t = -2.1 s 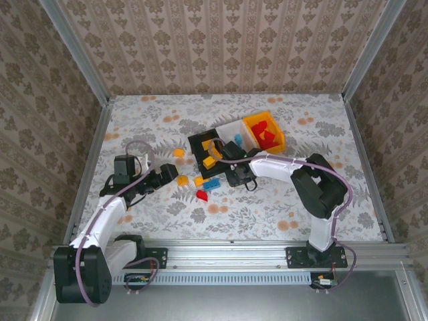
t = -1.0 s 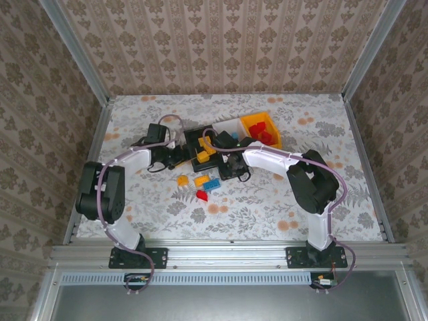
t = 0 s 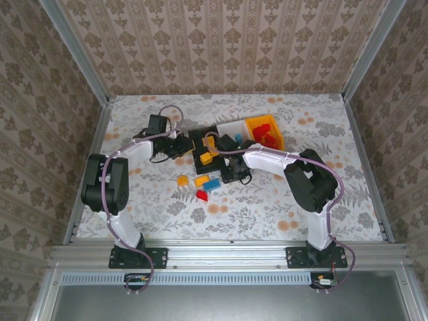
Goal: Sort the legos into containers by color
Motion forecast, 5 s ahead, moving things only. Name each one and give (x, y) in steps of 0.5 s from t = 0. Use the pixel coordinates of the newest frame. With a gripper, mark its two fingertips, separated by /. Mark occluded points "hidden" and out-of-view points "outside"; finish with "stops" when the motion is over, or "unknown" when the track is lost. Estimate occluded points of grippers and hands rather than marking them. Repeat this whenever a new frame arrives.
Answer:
black bin: (206, 150) (208, 143) (210, 137) (206, 139) (203, 140) stops
white bin: (235, 141) (237, 137) (240, 133) (235, 134) (231, 135) stops
robot's left gripper: (193, 149)/(195, 148) (195, 143)/(195, 143) (198, 133)/(198, 133) (190, 136)/(191, 136) (180, 139)/(187, 130) (162, 140)/(174, 129) (157, 154)/(172, 144) (159, 175)/(175, 168) (159, 179)/(175, 172) stops
robot's right gripper: (227, 180)/(233, 178) (227, 178)/(234, 176) (228, 179)/(234, 177) (242, 175)/(248, 174) (231, 144)/(238, 143) (225, 137)/(239, 136) (227, 162)/(243, 159) (210, 187)/(226, 181) (204, 185)/(221, 180) stops

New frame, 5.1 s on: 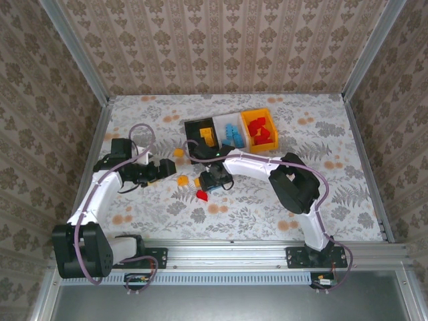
long blue lego brick: (212, 185) hidden hidden (227, 132) (228, 137) hidden hidden (228, 138) (228, 138) (228, 138) hidden
robot's right gripper: (208, 186)/(221, 181) (220, 172)/(234, 169) (229, 130)/(243, 130) (219, 128)/(234, 128) (220, 128)/(237, 128) (208, 171)/(225, 166) (196, 185)/(213, 179) (193, 185)/(209, 178) (196, 186)/(209, 179) (203, 183)/(215, 178) (221, 171)/(234, 167)

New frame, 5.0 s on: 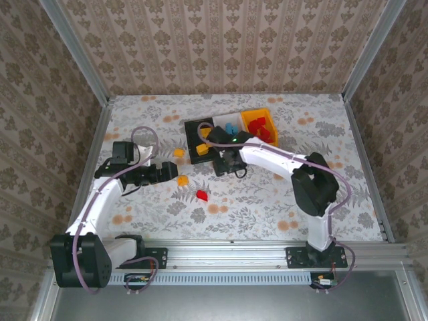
red lego brick: (202, 195) (202, 195) (202, 195) (202, 195) (202, 195) (202, 195) hidden hidden hidden hidden (261, 131)
robot's right gripper: (221, 170)/(234, 166) (235, 144)/(248, 142) (208, 135)/(221, 135) (201, 130)/(217, 132) (207, 157)/(222, 155) (196, 200)/(205, 187) (198, 198)/(204, 190) (211, 193)/(215, 189) (244, 157)/(248, 155) (261, 120)/(266, 120) (260, 119)/(271, 120)

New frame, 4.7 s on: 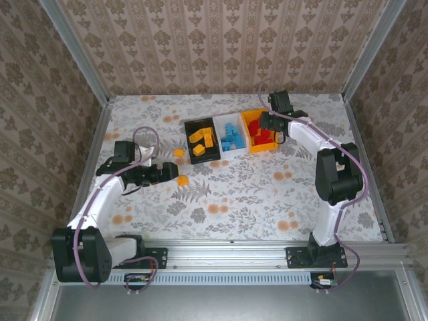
rounded yellow lego brick: (183, 181) (183, 181) hidden (183, 181) (183, 181) (186, 180) (190, 180) (192, 179) (192, 173) (191, 148) (196, 134)
robot's left gripper: (162, 177)/(178, 173) (162, 179)/(179, 174) (166, 185)/(186, 183) (170, 184)/(189, 183) (173, 184)/(187, 183) (184, 179)/(193, 177) (184, 178)/(196, 176) (187, 181)/(196, 180) (188, 176)/(196, 174) (189, 151)/(196, 148) (192, 135)/(201, 130)
robot's right gripper: (263, 121)/(270, 122) (260, 121)/(270, 123) (255, 142)/(265, 145) (255, 155)/(264, 157) (255, 155)/(264, 158) (255, 158)/(264, 161) (255, 158)/(264, 161) (255, 159)/(264, 162) (255, 159)/(264, 162) (255, 165)/(264, 168) (255, 173)/(264, 176)

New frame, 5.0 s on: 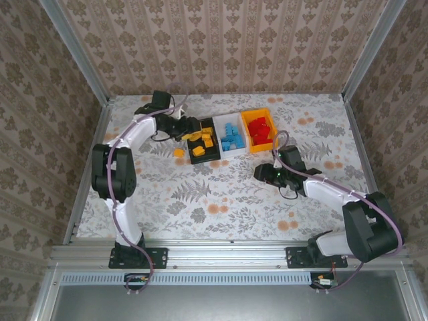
rounded yellow lego brick: (196, 134) (206, 131) stops
small yellow lego brick: (179, 153) (179, 153) hidden hidden (175, 154) (173, 154) (172, 155) (181, 122) (196, 143) stops
robot's left gripper: (192, 135)/(201, 130) (165, 140)/(179, 137) (165, 156)/(179, 156) (169, 153)/(183, 154) (170, 153)/(183, 155) (171, 153)/(178, 154) (170, 155)/(177, 154) (180, 121)/(185, 117) (199, 124)/(206, 121) (193, 127)/(202, 123) (182, 129)/(198, 121)
robot's right gripper: (255, 173)/(264, 176) (250, 178)/(259, 180) (245, 179)/(254, 182) stops

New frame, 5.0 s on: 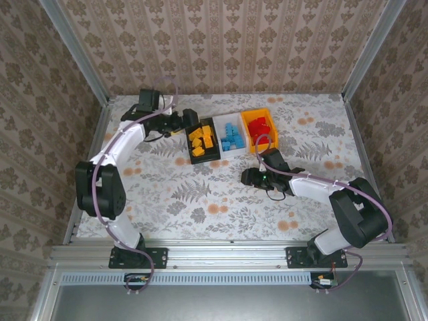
robot's left gripper: (182, 129)/(198, 121) (161, 132)/(176, 124) (144, 134)/(160, 124) (133, 137)/(153, 130) (131, 140)/(154, 138) (131, 143)/(154, 143) (131, 143)/(155, 143) (128, 147)/(152, 146) (125, 153)/(148, 151) (130, 149)/(152, 149) (131, 150)/(154, 150)
robot's right gripper: (243, 179)/(253, 181) (248, 170)/(260, 173) (264, 151)/(280, 153) (270, 147)/(291, 144) (274, 145)/(297, 141) (286, 137)/(309, 137) (284, 144)/(306, 144) (285, 151)/(307, 150) stops

